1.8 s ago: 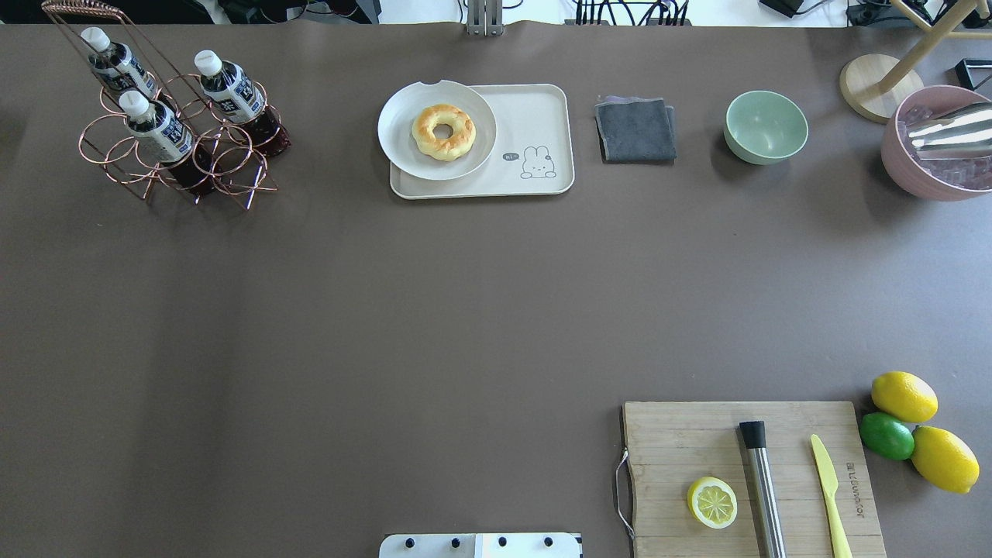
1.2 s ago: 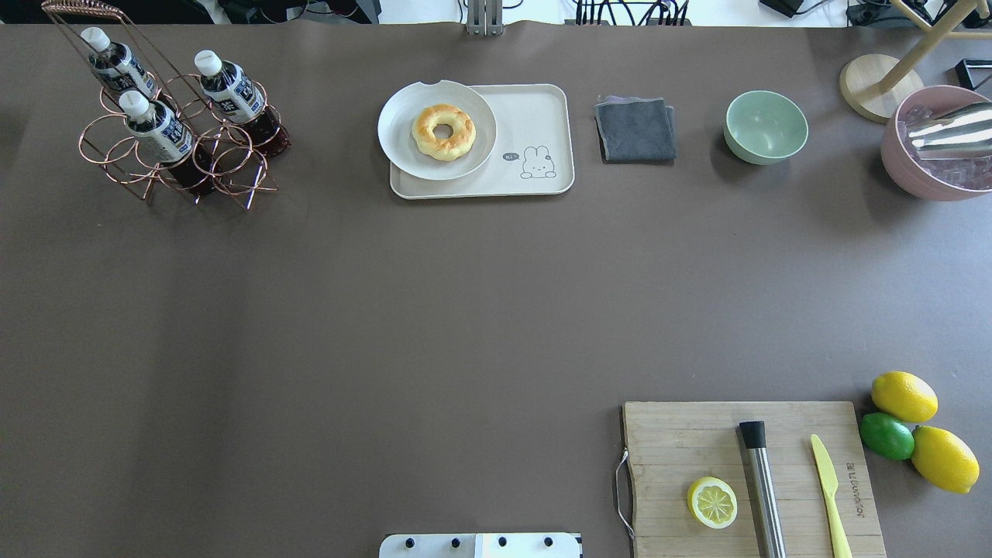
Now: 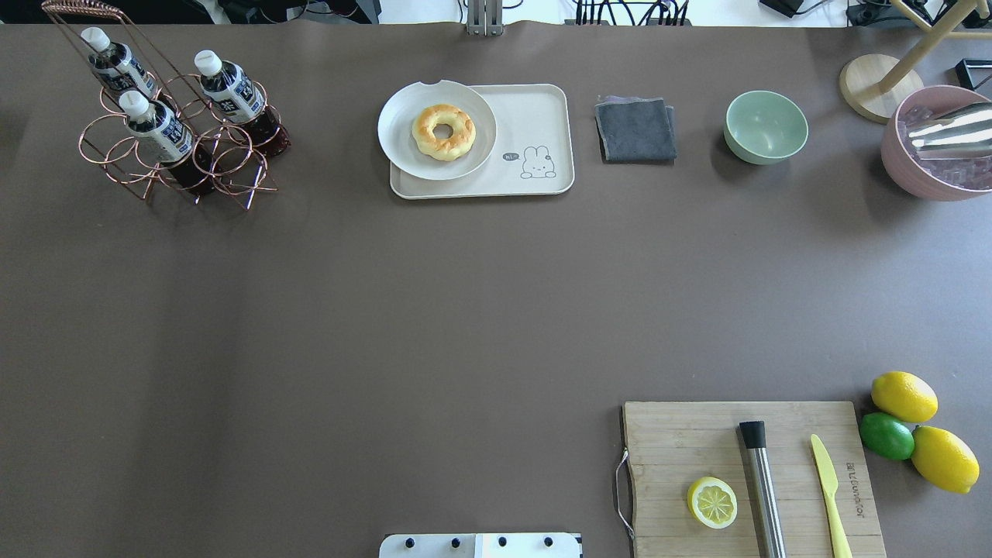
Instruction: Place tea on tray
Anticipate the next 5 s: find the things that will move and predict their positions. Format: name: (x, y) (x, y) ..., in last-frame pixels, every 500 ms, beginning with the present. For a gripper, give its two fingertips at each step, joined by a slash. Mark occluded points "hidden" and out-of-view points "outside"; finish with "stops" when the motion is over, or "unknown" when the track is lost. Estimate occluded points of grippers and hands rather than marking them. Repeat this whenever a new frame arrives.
robot's left gripper: outside outside outside outside outside outside (33, 116)/(98, 124) (92, 108)/(155, 119) (120, 102)/(177, 112) (113, 103)/(164, 113) (115, 101)/(148, 107)

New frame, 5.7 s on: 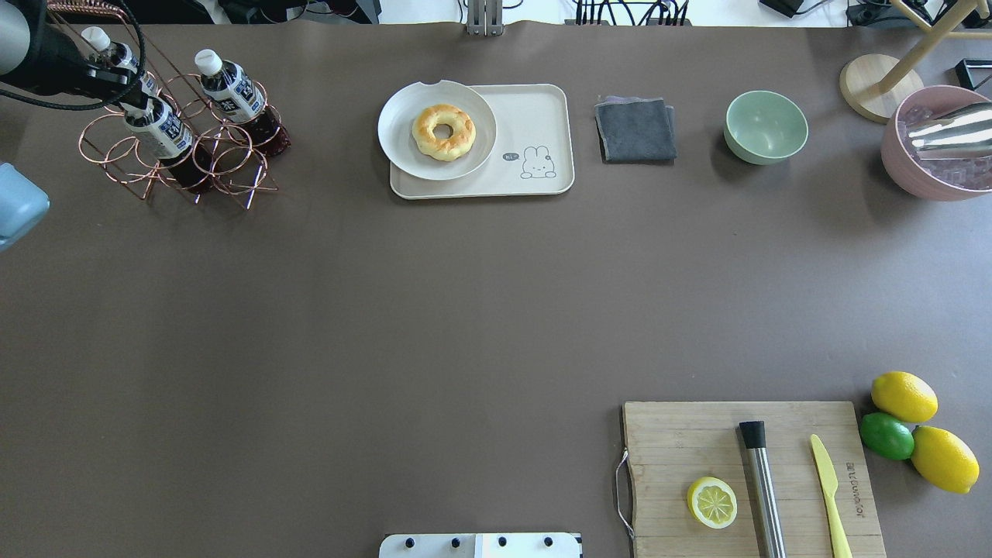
tea bottle with white cap: (167, 143) (131, 104) (81, 73) (106, 108) (248, 190) (407, 265) (457, 309) (467, 324) (470, 331) stops
robot's left gripper: (121, 98)/(143, 101) (59, 45)/(81, 47) outside/(6, 4) (51, 67)/(78, 65) (250, 169)/(279, 165) (397, 233)/(425, 227) (440, 277)/(467, 273) (452, 296)/(478, 292) (453, 298)/(479, 295) (442, 300)/(486, 294) (405, 272)/(478, 264)
robot's right gripper: outside outside outside outside outside (971, 201)/outside (934, 210)/(986, 208) (921, 220)/(972, 216) (923, 231)/(975, 227) (914, 228)/(964, 226) (849, 213)/(901, 221)

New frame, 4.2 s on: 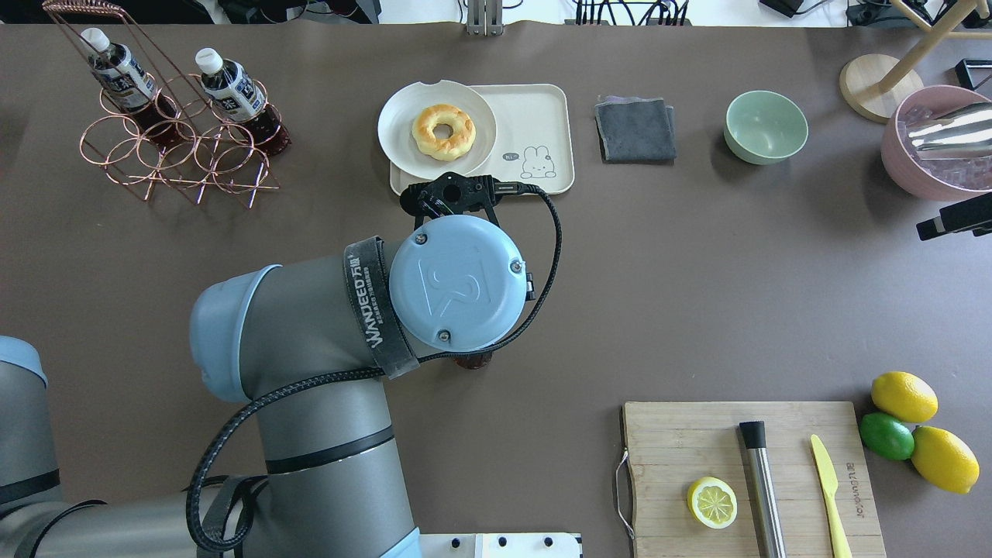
tea bottle with white cap: (470, 332) (470, 332) (470, 332) (470, 332) (470, 332) (470, 332) (470, 332) (469, 331) (467, 324) (479, 287) (501, 213)
robot's left gripper: (453, 298)/(478, 295) (435, 298)/(492, 290) (364, 247)/(439, 242) (252, 193)/(324, 193) (138, 155)/(206, 164) (100, 145)/(169, 154) (90, 152)/(159, 161) (83, 156)/(154, 164) (61, 166)/(131, 174) outside/(1, 180) outside
robot's right gripper: (922, 232)/(973, 228) (899, 223)/(951, 225) (782, 209)/(836, 224) (587, 209)/(658, 232) (453, 262)/(531, 276) (443, 280)/(512, 288) (444, 303)/(507, 305) (455, 314)/(491, 315) (457, 303)/(483, 303) (489, 229)/(515, 229) (520, 136)/(545, 134)

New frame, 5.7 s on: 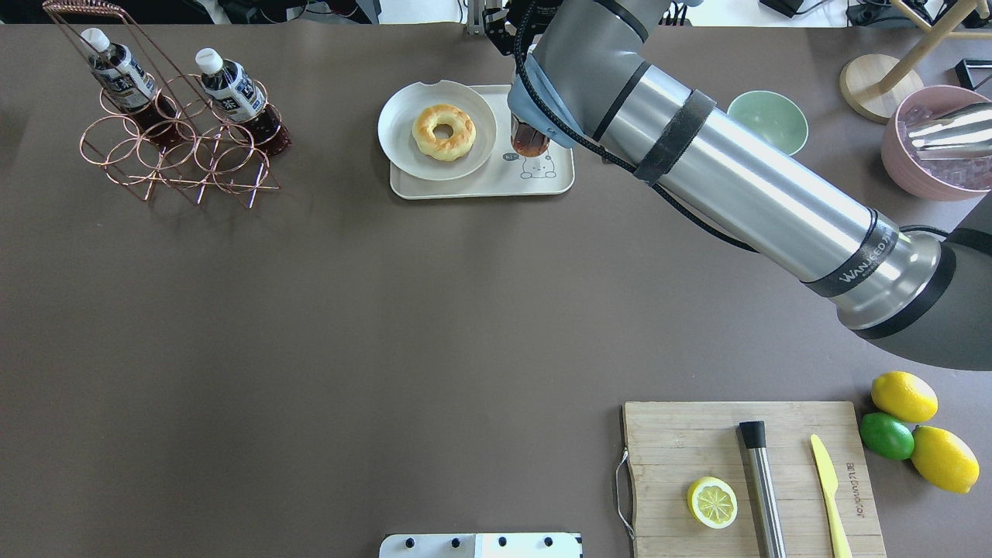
robot's right gripper: (528, 70)/(550, 67) (535, 68)/(557, 64) (535, 74)/(556, 70) (535, 75)/(558, 72) (526, 53)/(586, 46) (667, 50)/(729, 43) (899, 112)/(961, 91) outside outside outside outside

